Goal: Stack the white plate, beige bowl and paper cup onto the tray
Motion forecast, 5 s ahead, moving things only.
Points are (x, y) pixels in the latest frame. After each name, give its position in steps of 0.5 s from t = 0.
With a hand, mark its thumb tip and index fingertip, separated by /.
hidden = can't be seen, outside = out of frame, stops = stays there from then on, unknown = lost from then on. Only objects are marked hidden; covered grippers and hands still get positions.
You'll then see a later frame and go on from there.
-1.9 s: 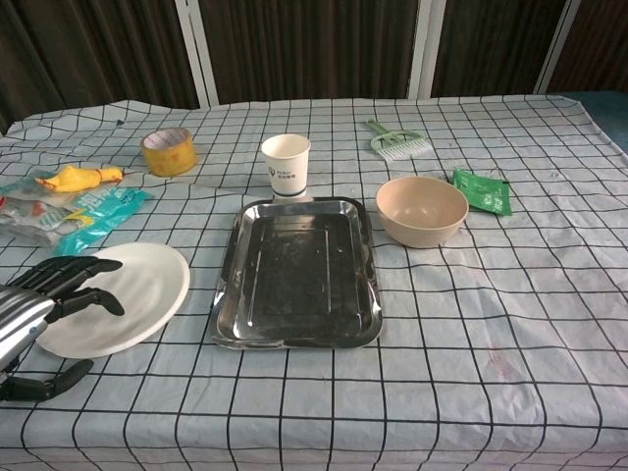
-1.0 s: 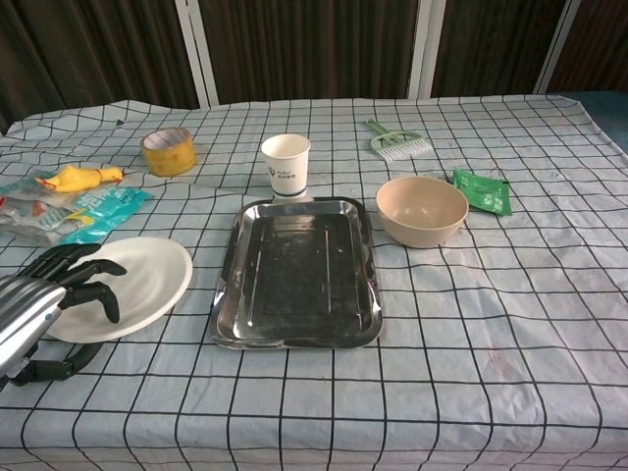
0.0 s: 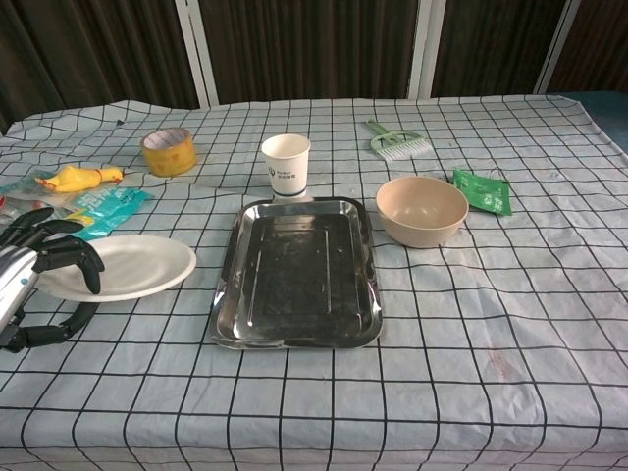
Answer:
white plate: (114, 268) (112, 234) (186, 221) (262, 219) (302, 248) (307, 261) (296, 268) (282, 275) (274, 278) stops
left robot hand: (94, 301)/(95, 291) (81, 258)/(83, 250) (152, 247)/(155, 237) (234, 243)/(236, 232) (276, 278)/(281, 268) (282, 294)/(289, 281) (251, 313)/(276, 256) (222, 319)/(243, 241) (212, 311)/(231, 242) (200, 304)/(218, 230) (159, 268)/(193, 235)

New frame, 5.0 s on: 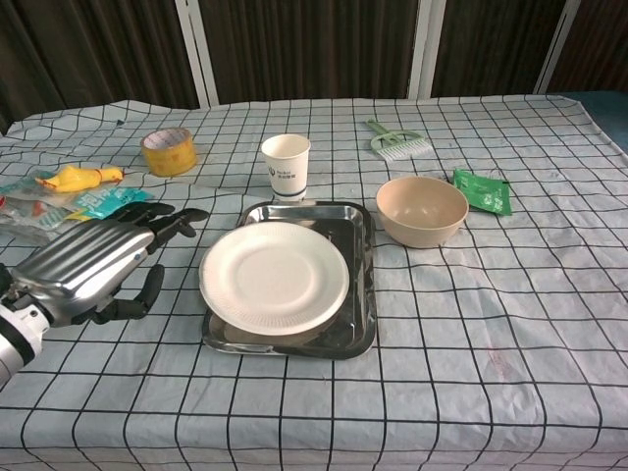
white plate: (274, 278) (277, 278) (289, 278) (297, 278) stops
beige bowl: (422, 211) (422, 211) (422, 211) (422, 211) (422, 211) (422, 211) (422, 211) (422, 211) (413, 203) (345, 216) (297, 237)
left robot hand: (159, 268)/(193, 235) (170, 271)/(199, 259) (187, 269)/(212, 264) (159, 269)/(181, 225) outside outside outside outside outside outside outside
right robot hand: outside outside outside outside (618, 246)/(562, 149) (521, 241)/(478, 168) (454, 250)/(438, 225) (443, 242)/(435, 225) (439, 213)/(432, 194) (374, 229)/(366, 207) (328, 258)/(318, 235)

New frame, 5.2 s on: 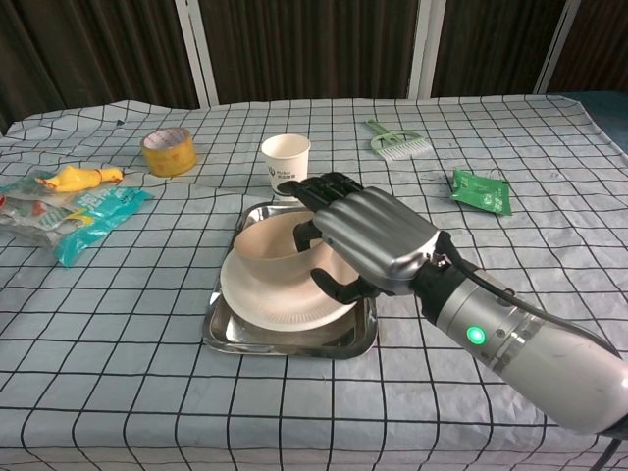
white paper cup: (286, 167) (286, 167) (286, 167) (286, 167) (286, 167) (286, 167) (297, 164) (280, 133) (267, 128) (347, 180) (305, 224)
right robot hand: (314, 273)/(304, 251) (342, 267)/(312, 234) (394, 231)/(348, 160) (366, 176)/(338, 125) (324, 163)/(309, 133) (301, 181)/(291, 156) (304, 177)/(301, 164) (287, 151)/(286, 141) (284, 147)/(283, 132) (367, 193)/(363, 180) (323, 237)/(319, 225)

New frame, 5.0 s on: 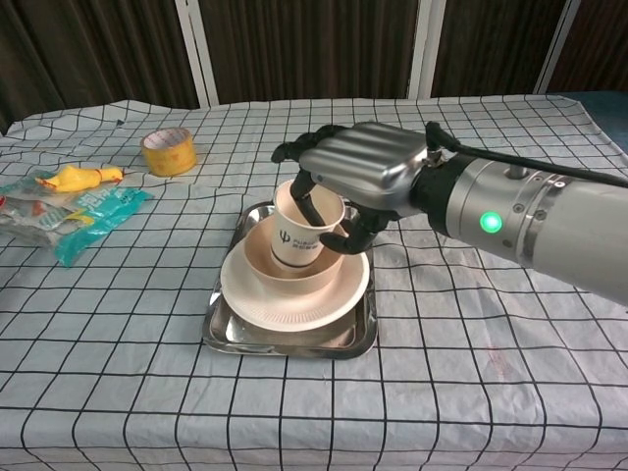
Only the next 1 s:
white paper cup: (305, 224) (302, 238) (294, 241)
right robot hand: (323, 237)/(319, 225) (324, 250)/(316, 236) (329, 235)/(289, 192)

